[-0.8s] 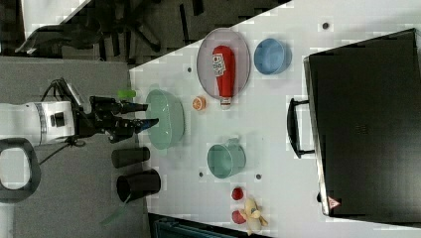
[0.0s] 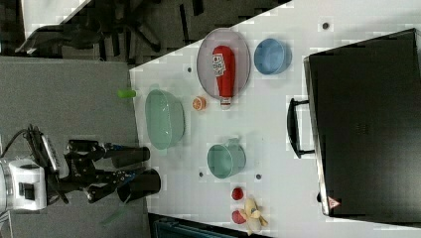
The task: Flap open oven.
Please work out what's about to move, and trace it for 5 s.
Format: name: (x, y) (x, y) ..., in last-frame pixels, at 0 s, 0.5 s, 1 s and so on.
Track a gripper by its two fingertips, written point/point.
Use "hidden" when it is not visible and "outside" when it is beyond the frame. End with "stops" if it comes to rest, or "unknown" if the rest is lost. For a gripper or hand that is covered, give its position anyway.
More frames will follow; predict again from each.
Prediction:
oven door with black handle: (310, 129) (310, 129) (310, 129) (310, 129) (310, 129) (310, 129) (309, 129) (305, 127) (301, 126) stops
robot gripper: (140, 149)/(145, 169) (176, 153)/(181, 166) (212, 155)/(216, 162) (244, 149)/(247, 153) (276, 143)/(279, 143) (302, 137)/(305, 135) (303, 132)/(306, 131) (294, 130)/(297, 130) (286, 128)/(288, 129) (269, 124)/(272, 126) (239, 117)/(243, 120)

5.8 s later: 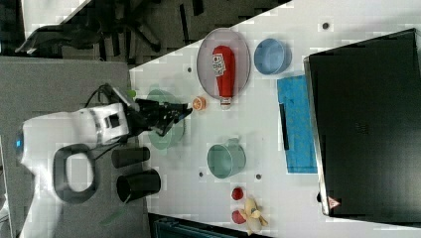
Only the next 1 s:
robot gripper: (188, 105)/(193, 110) (174, 129)/(178, 134) (165, 143)/(169, 149)

